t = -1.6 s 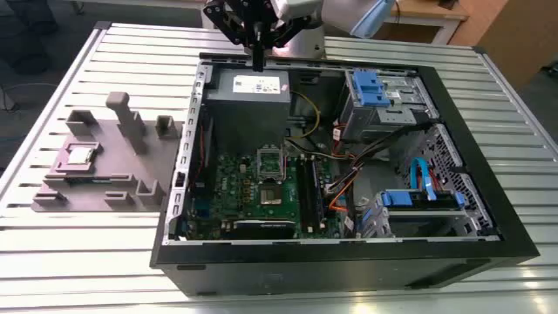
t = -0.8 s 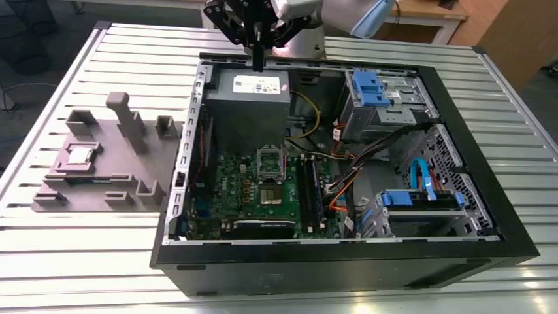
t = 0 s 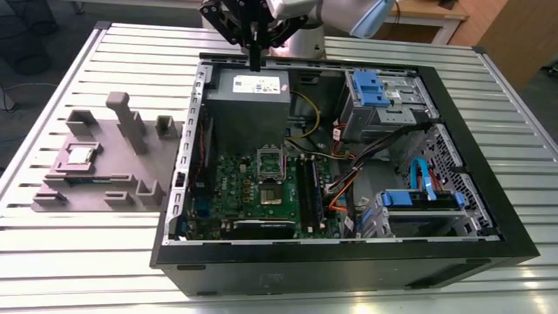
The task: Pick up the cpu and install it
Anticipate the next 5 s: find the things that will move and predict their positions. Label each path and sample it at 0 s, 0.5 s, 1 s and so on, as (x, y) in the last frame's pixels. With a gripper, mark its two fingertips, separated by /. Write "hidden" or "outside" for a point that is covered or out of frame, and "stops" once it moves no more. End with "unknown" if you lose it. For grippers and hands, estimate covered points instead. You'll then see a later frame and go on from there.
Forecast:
gripper: (257, 70)/(257, 70) (254, 70)/(254, 70) (252, 70)/(252, 70) (250, 70)/(250, 70) (249, 70)/(249, 70) (249, 70)/(249, 70) (248, 70)/(248, 70) (245, 70)/(245, 70) stops

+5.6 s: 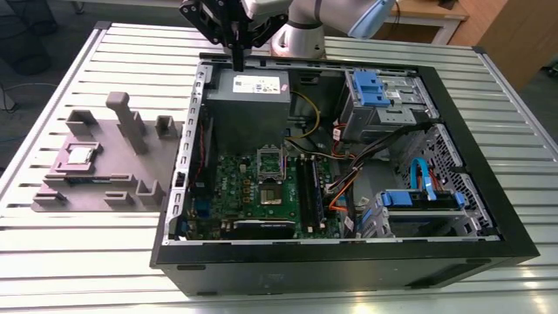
gripper: (241, 70)/(241, 70) (238, 71)/(238, 71) (236, 71)/(236, 71) (236, 71)/(236, 71) (235, 71)/(235, 71) (234, 71)/(234, 71) (234, 71)/(234, 71) (233, 71)/(232, 71) (230, 71)/(230, 71) (228, 71)/(228, 71) (226, 71)/(226, 71)

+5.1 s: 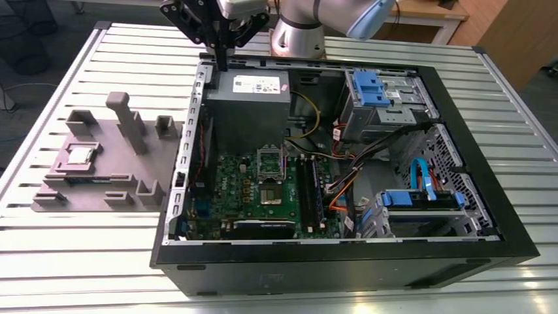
gripper: (225, 71)/(225, 71) (224, 71)/(224, 71) (223, 71)/(223, 71) (221, 71)/(221, 71) (219, 71)/(219, 71) (217, 71)/(217, 71) (215, 71)/(215, 71) (213, 71)/(213, 71) stops

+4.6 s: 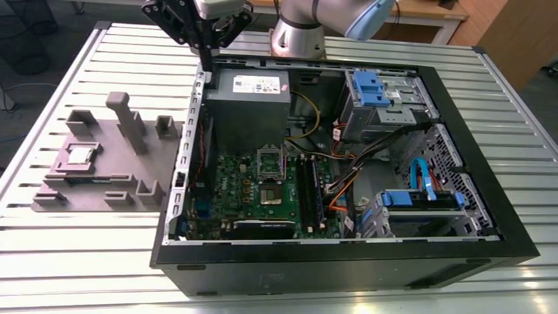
gripper: (211, 71)/(211, 71) (210, 71)/(210, 71) (208, 72)/(208, 72) (207, 72)/(207, 72) (205, 72)/(205, 72) (204, 72)/(204, 72) (203, 72)/(203, 72) (202, 72)/(202, 72) stops

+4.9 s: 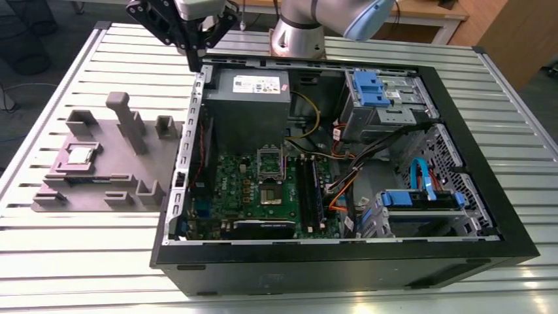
gripper: (199, 72)/(199, 72) (197, 72)/(197, 72) (195, 72)/(195, 72) (193, 72)/(193, 72) (192, 72)/(191, 72) (190, 72)/(190, 72) (188, 72)/(188, 72) (186, 72)/(186, 72) (184, 72)/(184, 72) stops

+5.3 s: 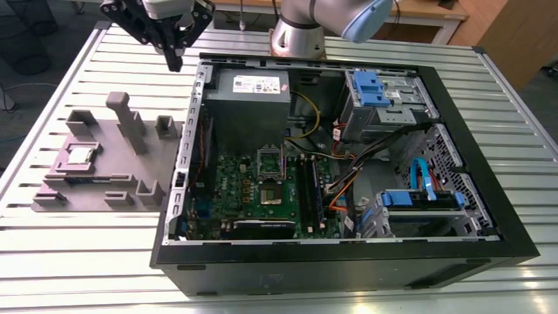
gripper: (179, 72)/(179, 72) (176, 72)/(176, 72) (174, 72)/(174, 72) (171, 72)/(171, 72) (169, 72)/(169, 72) (166, 72)/(166, 72) (165, 72)/(165, 72) (165, 72)/(164, 72) (163, 72)/(163, 72) stops

